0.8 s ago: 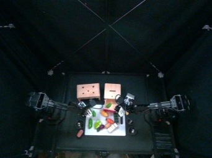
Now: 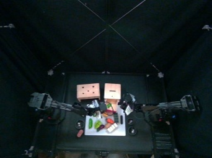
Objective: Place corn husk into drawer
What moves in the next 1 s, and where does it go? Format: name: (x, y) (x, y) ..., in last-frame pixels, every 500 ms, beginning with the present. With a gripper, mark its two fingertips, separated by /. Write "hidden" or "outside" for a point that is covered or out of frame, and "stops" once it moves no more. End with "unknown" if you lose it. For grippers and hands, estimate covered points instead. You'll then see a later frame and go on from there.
left gripper: (101, 117)/(99, 110) (108, 113)/(105, 106) (108, 113)/(106, 106)

